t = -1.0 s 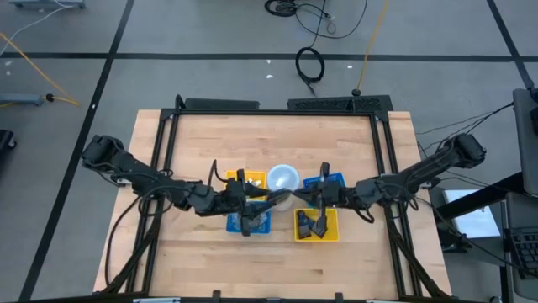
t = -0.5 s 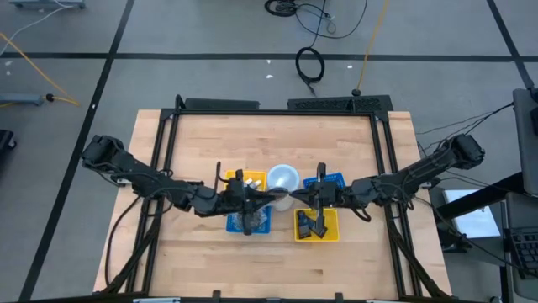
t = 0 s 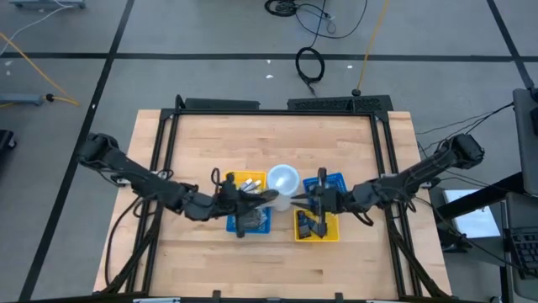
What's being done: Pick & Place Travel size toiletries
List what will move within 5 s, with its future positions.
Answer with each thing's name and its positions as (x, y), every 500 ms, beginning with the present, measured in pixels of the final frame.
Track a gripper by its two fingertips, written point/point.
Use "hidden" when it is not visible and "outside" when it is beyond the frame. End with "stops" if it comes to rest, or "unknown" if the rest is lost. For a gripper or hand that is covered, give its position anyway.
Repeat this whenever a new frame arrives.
small clear plastic packet: (277, 202) (265, 206) (259, 211) (257, 215) (253, 216) (250, 215) stops
robot's left gripper: (267, 199)/(267, 200) (251, 209)/(252, 210) (253, 208)/(253, 209) (253, 212)/(254, 213) (256, 213)/(257, 214) (255, 212)/(258, 217) (251, 189)/(255, 195) (252, 173)/(256, 181) (255, 158)/(257, 165) (229, 156)/(230, 163) (218, 157)/(219, 163)
robot's right gripper: (291, 201)/(291, 198) (299, 223)/(298, 215) (305, 230)/(304, 222) (304, 227)/(304, 219) (304, 227)/(304, 219) (304, 227)/(304, 219) (305, 226)/(304, 219) (320, 199)/(321, 193) (342, 171)/(343, 165) (356, 166)/(357, 160) (342, 179)/(343, 174)

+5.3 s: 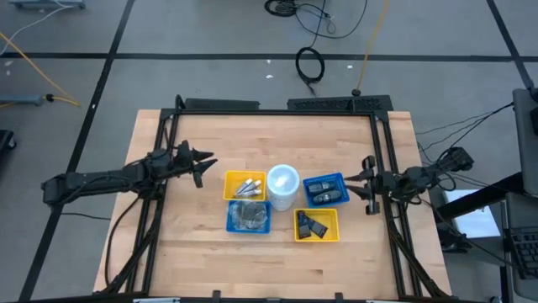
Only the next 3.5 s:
robot's left gripper: (215, 155)/(218, 160) (215, 155)/(217, 161) (197, 135)/(199, 141) stops

